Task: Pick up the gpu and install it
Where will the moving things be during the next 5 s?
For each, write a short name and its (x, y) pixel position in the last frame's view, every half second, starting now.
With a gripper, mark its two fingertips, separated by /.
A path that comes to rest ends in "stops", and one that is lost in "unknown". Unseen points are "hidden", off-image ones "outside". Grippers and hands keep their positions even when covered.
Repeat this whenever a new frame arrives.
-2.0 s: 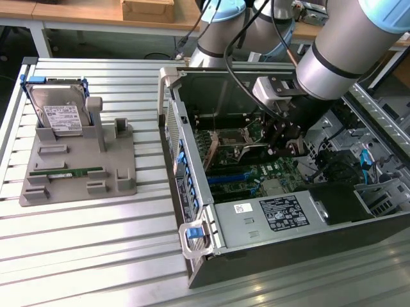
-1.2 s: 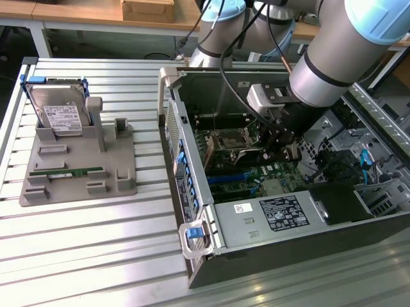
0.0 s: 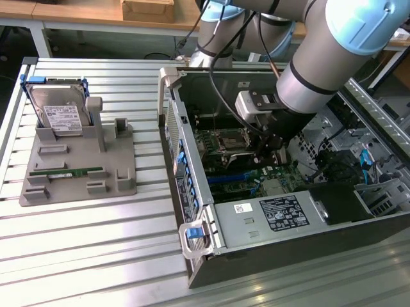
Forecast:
graphics card: (227, 159) (226, 160) (226, 162) (225, 163) (225, 164) (225, 165) (225, 166) stops
gripper: (227, 149)/(230, 156) (223, 151)/(226, 158) (224, 152)/(227, 159) (224, 154)/(227, 161) (223, 154)/(226, 161) (223, 155)/(226, 162) (222, 157)/(225, 164) stops

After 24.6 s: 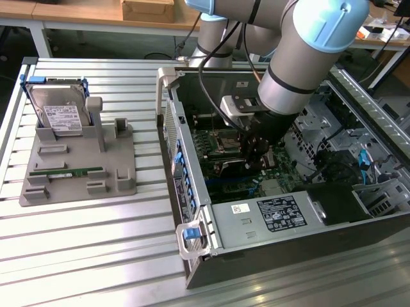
gripper: (218, 157)/(221, 164) (218, 158)/(221, 164) (218, 158)/(221, 165) (218, 159)/(221, 165) (218, 159)/(221, 166) (217, 156)/(222, 168) (219, 150)/(224, 162) (225, 138)/(228, 144) (229, 137)/(229, 137) (229, 137)/(229, 137) (224, 138)/(225, 139)

